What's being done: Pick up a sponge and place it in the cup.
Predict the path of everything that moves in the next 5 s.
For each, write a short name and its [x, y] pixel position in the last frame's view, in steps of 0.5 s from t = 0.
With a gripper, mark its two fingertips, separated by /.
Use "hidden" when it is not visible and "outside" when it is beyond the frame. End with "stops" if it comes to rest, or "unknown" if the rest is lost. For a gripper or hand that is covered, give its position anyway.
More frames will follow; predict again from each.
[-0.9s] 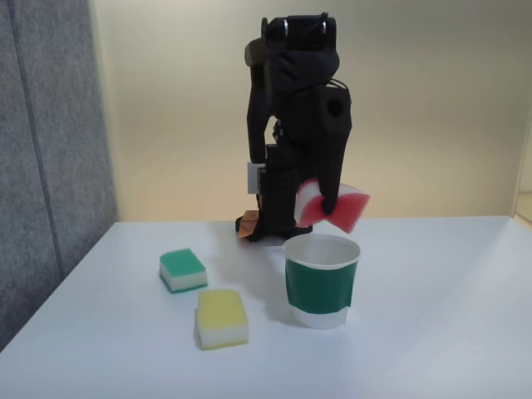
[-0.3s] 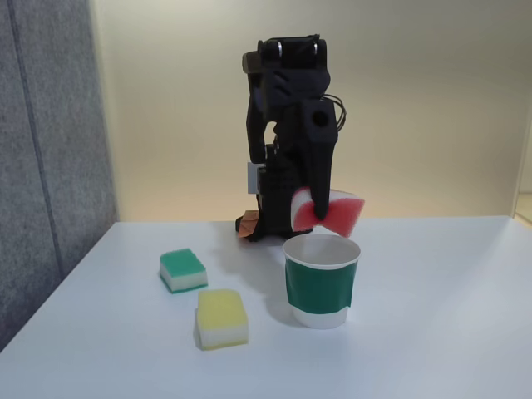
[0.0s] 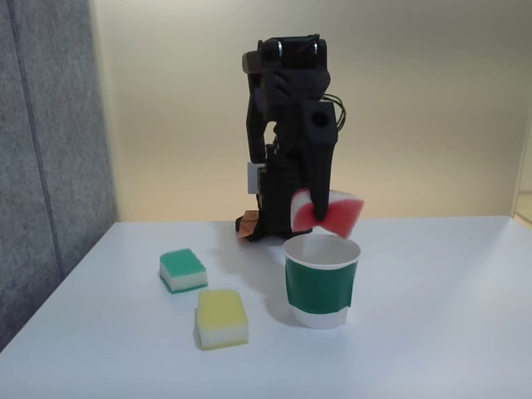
red and white sponge: [326, 212] [327, 264] [318, 268] stops
black robot gripper: [321, 219]/[313, 214] [326, 203]/[303, 212] [296, 158]/[293, 159] [263, 121]/[264, 124] [255, 159]/[257, 160] [270, 250]/[270, 246] [273, 253]/[273, 249] [276, 257]/[275, 251] stops

